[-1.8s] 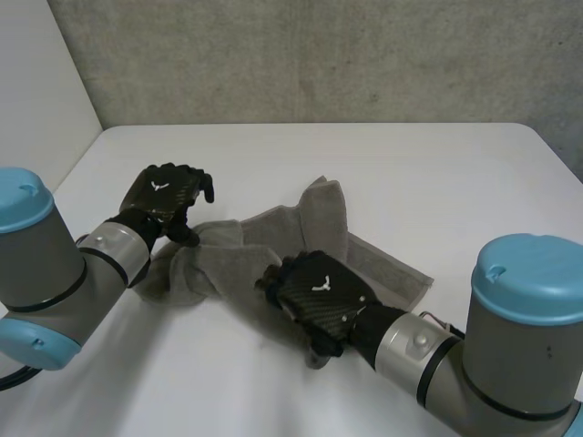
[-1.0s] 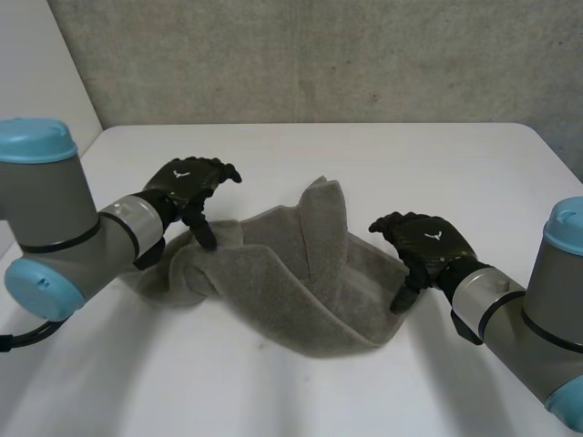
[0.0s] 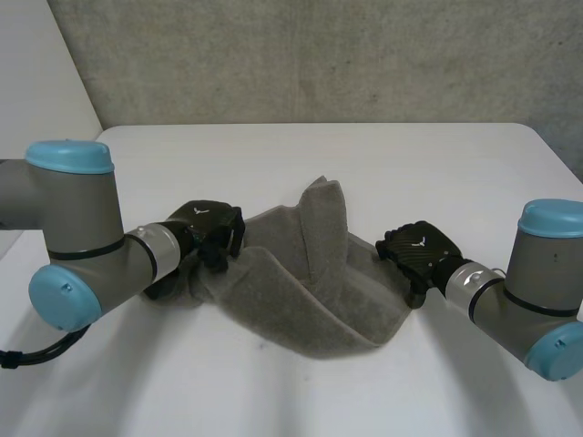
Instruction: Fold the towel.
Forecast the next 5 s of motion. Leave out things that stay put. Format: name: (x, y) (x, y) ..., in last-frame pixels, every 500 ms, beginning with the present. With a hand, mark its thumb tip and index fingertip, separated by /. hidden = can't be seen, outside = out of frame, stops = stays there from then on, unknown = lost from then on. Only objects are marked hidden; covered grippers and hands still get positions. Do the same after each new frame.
gray towel: (282, 270) (282, 270) (278, 267) (292, 259) (274, 169) (264, 214) (267, 255) (271, 261) (270, 262) stops
left hand: (221, 268)/(234, 254) (220, 273)/(232, 260) (219, 274)/(232, 260) (224, 286)/(252, 229) (174, 137)/(185, 117) (175, 252)/(186, 237) (192, 310)/(213, 255) (214, 279)/(251, 217) (221, 260)/(258, 221) (218, 253)/(242, 229) (213, 240)/(227, 229)
right hand: (413, 303)/(382, 255) (409, 290)/(388, 253) (402, 268)/(389, 251) (443, 245)/(430, 227) (446, 117)/(435, 97) (428, 174)/(412, 156) (425, 245)/(406, 225) (428, 270)/(409, 248) (427, 275)/(407, 253) (427, 277)/(406, 255) (432, 269)/(412, 247)

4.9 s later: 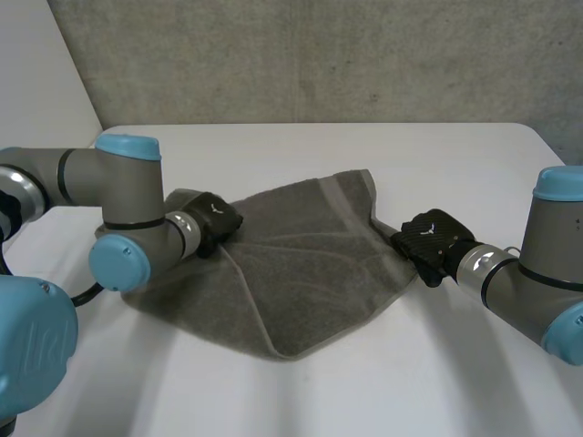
gray towel: (266, 262) (271, 246) (283, 259) (291, 221) (288, 171) (297, 259) (297, 259) (286, 253) (260, 237) (296, 284) (288, 140)
left hand: (215, 247)/(230, 236) (202, 213)/(218, 201) (199, 216)/(214, 202) (199, 181)/(213, 166) (197, 152)/(212, 132) (203, 266)/(223, 230) (196, 273)/(220, 227) (181, 249)/(200, 224) (144, 186)/(159, 169) (167, 241)/(181, 227) (169, 129)/(183, 111)
right hand: (426, 279)/(405, 256) (456, 230)/(437, 211) (476, 212)/(457, 197) (466, 176)/(448, 158) (442, 166)/(425, 145) (430, 277)/(410, 257) (428, 285)/(406, 263) (438, 270)/(418, 250) (467, 224)/(451, 208) (482, 200)/(463, 181) (462, 115)/(446, 93)

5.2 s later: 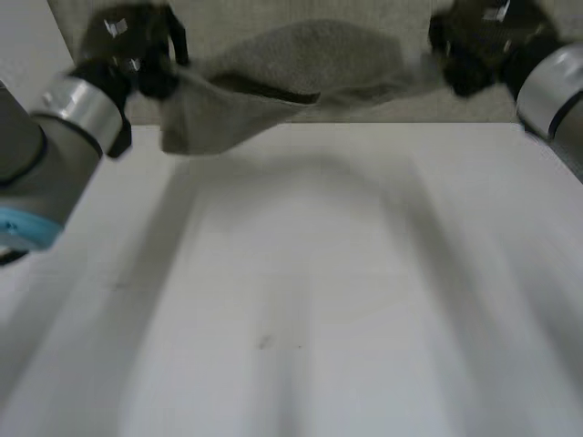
gray towel: (284, 82) (305, 255) (305, 258) (295, 250) (293, 221) (312, 228) (322, 236) (318, 224) (316, 216) (340, 251) (344, 259)
left hand: (169, 85)/(183, 65) (190, 268)/(203, 250) (186, 266)/(200, 238) (162, 248)/(173, 227) (90, 180)/(104, 156) (111, 141)/(125, 121) (154, 169)/(166, 154) (154, 214)/(165, 200) (150, 223)/(160, 211) (142, 280)/(156, 266) (165, 245)/(179, 229)
right hand: (455, 81)/(439, 57) (433, 265)/(414, 246) (432, 275)/(412, 256) (442, 250)/(424, 232) (524, 161)/(505, 141) (526, 131)/(509, 114) (485, 188)/(468, 173) (472, 258)/(452, 241) (470, 277)/(451, 258) (555, 278)/(535, 261) (539, 263)/(518, 248)

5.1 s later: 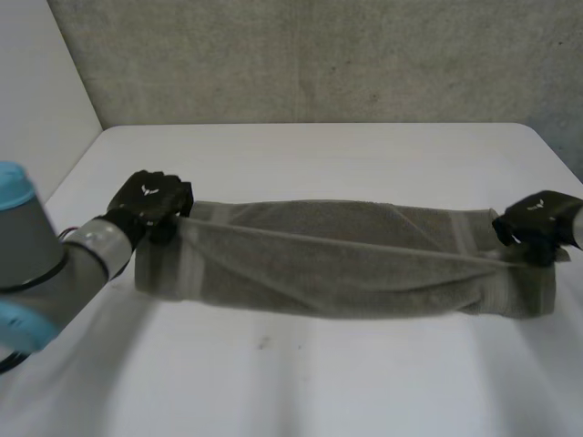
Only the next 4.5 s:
gray towel: (343, 259) (340, 245) (340, 244) (340, 244) (340, 244) (391, 249) (355, 254) (343, 255) (348, 258) (356, 263)
left hand: (171, 232)/(185, 216) (187, 208)/(203, 175) (188, 227)/(210, 163) (184, 246)/(203, 169) (184, 258)/(201, 175) (185, 261)/(201, 176) (183, 263)/(199, 180) (192, 267)/(210, 183) (198, 264)/(218, 178) (200, 257)/(220, 168)
right hand: (530, 259)/(508, 244) (491, 225)/(469, 196) (489, 242)/(459, 187) (497, 272)/(468, 209) (510, 279)/(489, 245) (569, 207)/(556, 188) (340, 243)/(324, 233) (376, 276)/(346, 229) (424, 265)/(392, 213) (424, 231)/(400, 204)

